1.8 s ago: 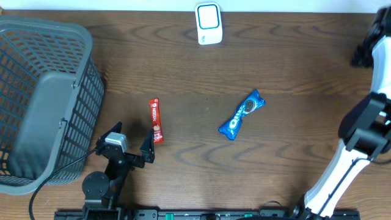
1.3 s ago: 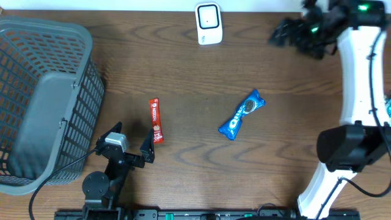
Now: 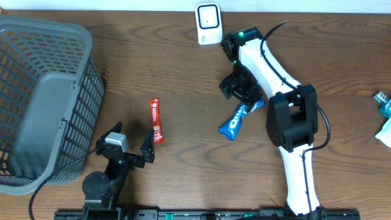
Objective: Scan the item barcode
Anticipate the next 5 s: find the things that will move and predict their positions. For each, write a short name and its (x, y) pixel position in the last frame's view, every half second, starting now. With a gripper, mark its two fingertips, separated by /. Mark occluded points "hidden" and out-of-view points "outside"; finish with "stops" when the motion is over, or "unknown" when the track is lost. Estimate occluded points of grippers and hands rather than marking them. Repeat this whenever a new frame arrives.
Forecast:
blue Oreo cookie pack: (242, 114) (242, 114) (243, 119) (232, 105) (215, 82) (200, 83) (178, 88) (168, 87) (165, 76) (175, 52) (185, 27)
robot's right gripper: (231, 98)/(248, 111) (236, 109)/(246, 117) (244, 118)/(244, 118) (235, 107)/(235, 107) (208, 85)/(208, 85) (194, 84)/(194, 84) (173, 101)/(173, 101) (161, 100)/(161, 100) (160, 86)/(160, 86) (175, 49)/(175, 49) (182, 24)/(182, 24)

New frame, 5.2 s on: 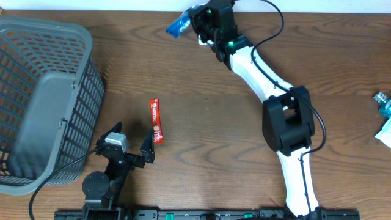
blue Oreo cookie pack: (189, 18) (196, 17) (198, 21) (218, 37) (283, 70) (347, 109) (364, 123) stops
robot's right gripper: (191, 12)/(191, 12) (200, 16)/(200, 16) (201, 14)/(201, 14) (213, 29)/(213, 29) (297, 60)/(297, 60) (357, 109)/(357, 109) (369, 100)/outside (267, 54)/(293, 68) (162, 77)/(188, 75) (147, 107)/(172, 99) (147, 115)/(172, 106)

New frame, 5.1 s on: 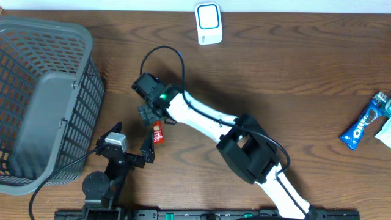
red Nescafe stick sachet: (156, 120) (171, 121) (205, 125) (227, 123) (224, 130) (213, 132) (205, 127) (208, 114) (221, 96) (213, 93) (211, 93)
robot's right gripper: (147, 117)/(169, 108) (170, 116)/(170, 116) (205, 119)/(205, 119) (227, 117)/(227, 117) (219, 123)/(219, 123) (207, 128)/(207, 128) (201, 122)/(201, 122) (208, 104)/(208, 104) (221, 84)/(221, 84) (205, 90)/(205, 90) (204, 90)/(204, 90)

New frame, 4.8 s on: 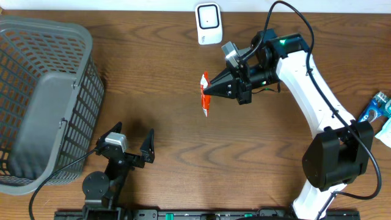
red Nescafe stick sachet: (205, 94) (219, 92) (227, 63) (217, 28) (215, 27) (218, 37) (220, 48) (220, 48) (220, 48) (219, 49) (218, 52)
robot's right gripper: (204, 90)/(204, 90) (217, 83)/(217, 83) (234, 55)/(234, 55) (228, 19)/(228, 19) (222, 14)/(222, 14) (220, 16)/(220, 19) (209, 16)/(224, 37) (215, 41)/(237, 29) (216, 49)/(232, 30) (219, 53)/(226, 43) (226, 60)/(226, 60)

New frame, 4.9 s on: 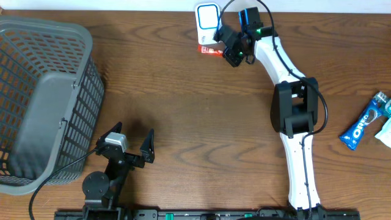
red Nescafe stick sachet: (218, 53) (218, 52) (220, 49) (227, 37) (233, 59) (233, 59) (234, 59) (236, 65) (239, 71) (251, 75) (326, 61)
robot's right gripper: (225, 56)/(225, 56) (221, 65)/(221, 65) (223, 53)/(223, 53) (231, 29)/(231, 29) (205, 38)/(221, 38) (231, 56)/(249, 42) (237, 69)/(250, 56) (243, 66)/(243, 66) (230, 85)/(230, 85) (248, 83)/(248, 83) (321, 69)/(321, 69)

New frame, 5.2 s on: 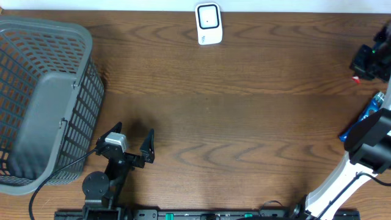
red Nescafe stick sachet: (359, 67) (357, 86) (355, 105) (355, 109) stops
robot's right gripper: (357, 74)/(357, 74) (346, 109)/(346, 109) (355, 90)/(376, 111) (353, 94)/(380, 123) (352, 112)/(386, 138) (331, 106)/(383, 103) (296, 126)/(342, 101) (283, 151)/(323, 119) (282, 156)/(326, 133) (284, 126)/(327, 113) (283, 123)/(319, 118)

